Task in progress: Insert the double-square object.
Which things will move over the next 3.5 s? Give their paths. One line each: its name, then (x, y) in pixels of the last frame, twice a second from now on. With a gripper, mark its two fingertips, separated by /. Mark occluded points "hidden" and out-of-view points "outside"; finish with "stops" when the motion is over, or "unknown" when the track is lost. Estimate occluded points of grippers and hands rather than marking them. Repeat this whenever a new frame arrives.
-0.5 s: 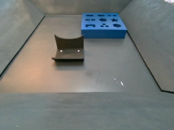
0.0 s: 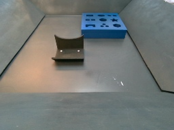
purple double-square peg: hidden hidden hidden (96, 9) (91, 10) (91, 10) (91, 13) (89, 18)
robot gripper: outside outside outside (94, 8)/(93, 7) (89, 10)/(89, 8) (88, 10)/(88, 8) (88, 13)/(88, 11) (86, 18)/(86, 16)

